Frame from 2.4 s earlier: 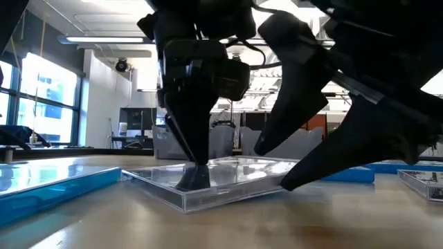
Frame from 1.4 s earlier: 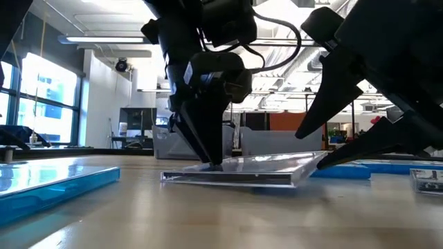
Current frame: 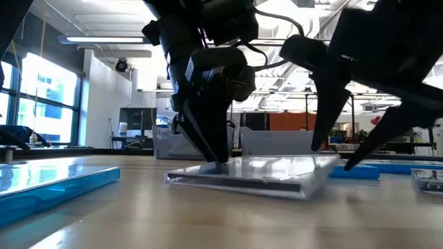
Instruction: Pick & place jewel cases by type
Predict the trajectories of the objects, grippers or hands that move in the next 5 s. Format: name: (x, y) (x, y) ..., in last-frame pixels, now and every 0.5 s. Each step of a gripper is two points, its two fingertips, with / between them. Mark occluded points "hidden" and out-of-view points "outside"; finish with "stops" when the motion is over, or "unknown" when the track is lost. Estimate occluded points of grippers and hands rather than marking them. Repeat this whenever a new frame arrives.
clear jewel case with black tray: (253, 175) (251, 179) (250, 182) (252, 185) (254, 188) (245, 188) (230, 186) (221, 185) (224, 184) (227, 184) (216, 160)
robot's left gripper: (217, 166)/(222, 161) (217, 166)/(222, 160) (214, 166)/(220, 160) (218, 164)/(224, 157) (227, 172)/(234, 163) (230, 160)/(236, 148) (164, 160)/(168, 156) (165, 172)/(170, 168) (182, 167)/(188, 160) (195, 158)/(200, 149) (198, 138)/(202, 132)
robot's right gripper: (342, 164)/(315, 147) (347, 179)/(318, 162) (333, 179)/(305, 160) (354, 176)/(324, 153) (347, 191)/(317, 166) (308, 154)/(291, 130) (309, 165)/(290, 141) (304, 173)/(283, 149) (307, 180)/(283, 156) (294, 172)/(272, 147) (268, 156)/(255, 135)

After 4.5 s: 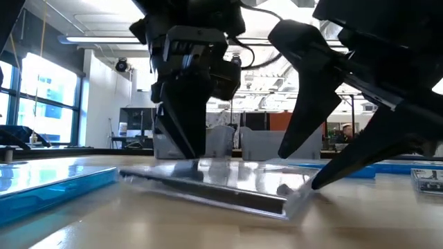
clear jewel case with black tray: (227, 184) (216, 160) (215, 158) (205, 147) (198, 127) (200, 115) (201, 120) (198, 132) (195, 140) stops
robot's left gripper: (195, 158)/(200, 149) (198, 138)/(202, 132) (192, 141)/(195, 137) (194, 130)/(197, 129) (193, 102)/(196, 104) (191, 96)/(195, 98) (190, 99)/(195, 100) (173, 103)/(177, 105) (174, 105)/(177, 106) (182, 98)/(183, 96) (178, 93)/(178, 94)
robot's right gripper: (294, 172)/(272, 147) (268, 156)/(255, 135) (264, 147)/(251, 127) (244, 139)/(236, 122) (226, 118)/(222, 106) (221, 109)/(219, 98) (229, 115)/(226, 105) (225, 115)/(222, 104) (236, 107)/(231, 96) (279, 75)/(276, 64) (401, 57)/(383, 60)

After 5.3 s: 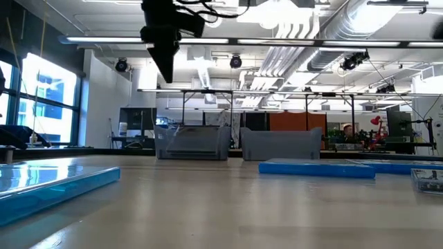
clear jewel case with black tray: (437, 181) (423, 180) (389, 180) (281, 180) (215, 173) stops
blue plastic disc case: (317, 168) (309, 168) (296, 167) (273, 164) stops
robot's left gripper: (168, 82)/(168, 82) (159, 52)/(159, 52) (154, 39)/(154, 39) (154, 39)/(154, 39) (145, 47)/(145, 47) (148, 75)/(146, 74) (138, 75)/(137, 74) (150, 122)/(149, 118) (168, 149)/(171, 136) (172, 167)/(181, 154) (180, 182)/(190, 166)
robot's right gripper: outside outside (360, 174)/(344, 171) (221, 183)/(215, 175) (156, 124)/(158, 121) (214, 123)/(209, 114) (288, 140)/(271, 128) (290, 155)/(275, 136) (285, 178)/(270, 159) (275, 179)/(261, 161) (272, 177)/(259, 160)

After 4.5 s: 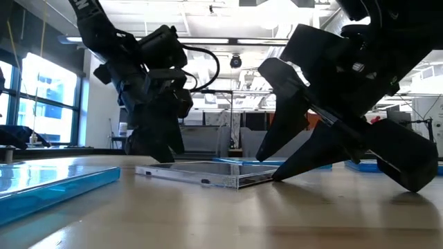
clear jewel case with black tray: (215, 173) (215, 173) (214, 172) (208, 160) (201, 133) (204, 108) (202, 110) (199, 133) (199, 138) stops
robot's left gripper: (172, 167)/(181, 154) (180, 182)/(190, 166) (186, 176)/(195, 159) (187, 154)/(194, 141) (191, 113)/(196, 111) (194, 87)/(201, 87) (201, 84)/(209, 83) (195, 77)/(202, 76) (186, 87)/(191, 83) (160, 109)/(162, 103) (155, 88)/(162, 81)
robot's right gripper: (275, 179)/(261, 161) (272, 177)/(259, 160) (270, 171)/(256, 153) (252, 150)/(242, 132) (227, 130)/(221, 115) (218, 97)/(216, 86) (213, 66)/(212, 55) (210, 58)/(210, 49) (221, 81)/(221, 73) (222, 75)/(223, 73) (233, 81)/(235, 82)

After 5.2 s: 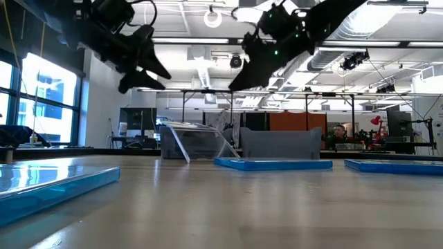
clear jewel case with black tray: (199, 138) (199, 138) (205, 138) (205, 138) (206, 138) (207, 138) (206, 138) (209, 138) (212, 139) (213, 138) (216, 123)
robot's left gripper: (165, 89)/(171, 78) (155, 130)/(165, 123) (169, 134)/(179, 126) (170, 134)/(180, 125) (176, 136)/(186, 126) (176, 137)/(187, 128) (178, 135)/(188, 125) (189, 141)/(199, 132) (194, 139)/(203, 129) (196, 136)/(203, 129) (210, 112)/(210, 110)
robot's right gripper: (229, 88)/(231, 91) (227, 105)/(230, 106) (227, 112)/(231, 115) (231, 118)/(234, 121) (227, 124)/(230, 128) (225, 125)/(229, 129) (225, 125)/(228, 128) (225, 125)/(228, 128) (225, 125)/(228, 128) (225, 106)/(227, 109) (228, 84)/(229, 88)

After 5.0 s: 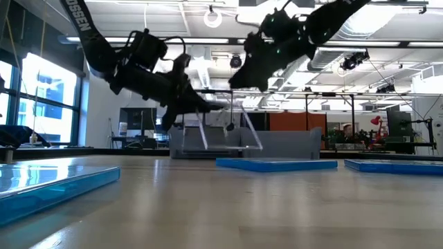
clear jewel case with black tray: (216, 122) (203, 98) (201, 87) (203, 74) (192, 97) (193, 106) (198, 108) (191, 111) (187, 111) (184, 113) (183, 114)
robot's left gripper: (210, 109)/(211, 107) (208, 67)/(208, 64) (206, 55)/(206, 52) (211, 46)/(211, 43) (203, 72)/(205, 70) (205, 81)/(207, 79) (204, 86)/(206, 83) (199, 90)/(201, 89) (197, 87)/(199, 85) (188, 92)/(190, 90) (189, 95)/(191, 94)
robot's right gripper: (228, 81)/(229, 85) (238, 40)/(239, 45) (243, 51)/(243, 55) (235, 59)/(237, 63) (237, 62)/(240, 62) (237, 61)/(240, 62) (239, 66)/(242, 66) (238, 65)/(240, 66) stops

